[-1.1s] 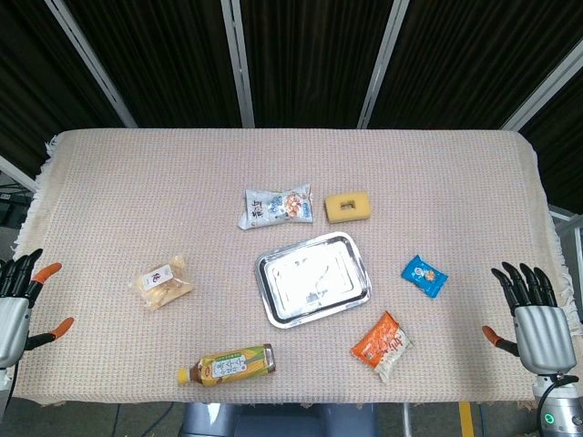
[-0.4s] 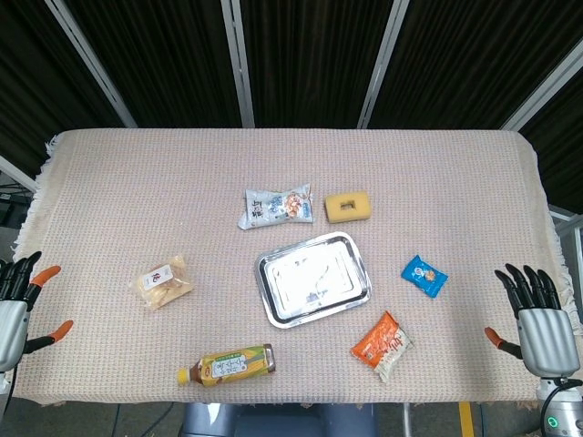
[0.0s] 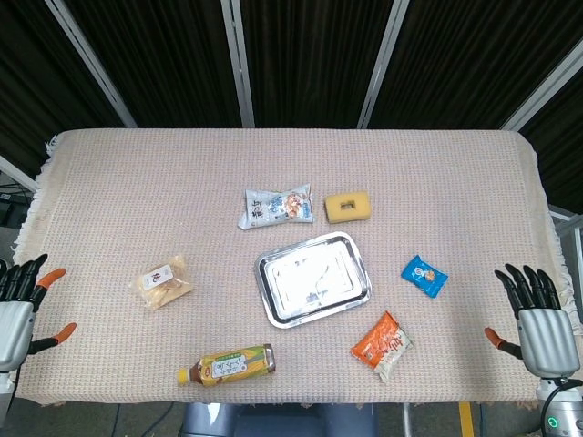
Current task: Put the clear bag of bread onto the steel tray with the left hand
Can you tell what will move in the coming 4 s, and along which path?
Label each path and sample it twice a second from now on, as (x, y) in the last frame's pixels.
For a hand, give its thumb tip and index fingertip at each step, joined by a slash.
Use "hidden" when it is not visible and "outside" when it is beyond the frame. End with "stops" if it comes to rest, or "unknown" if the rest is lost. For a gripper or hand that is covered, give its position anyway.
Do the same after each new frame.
clear bag of bread: (163, 283) (163, 283) (163, 283) (170, 286) (186, 277) (233, 268) (287, 283) (305, 294) (304, 294)
left robot hand: (76, 324)/(66, 270) (103, 320)/(105, 267) (140, 303)/(152, 251) (161, 304)/(174, 262) (183, 290)/(193, 259) (230, 279)/(241, 251) (278, 289)/(296, 243) (248, 288)/(263, 234) (146, 293)/(143, 242)
right robot hand: (486, 329)/(496, 270) (488, 330)/(499, 271) (493, 330)/(505, 272) (495, 332)/(507, 273) (493, 331)/(505, 273) (491, 330)/(500, 273) (489, 332)/(497, 273) (486, 328)/(493, 270) (483, 322)/(492, 265)

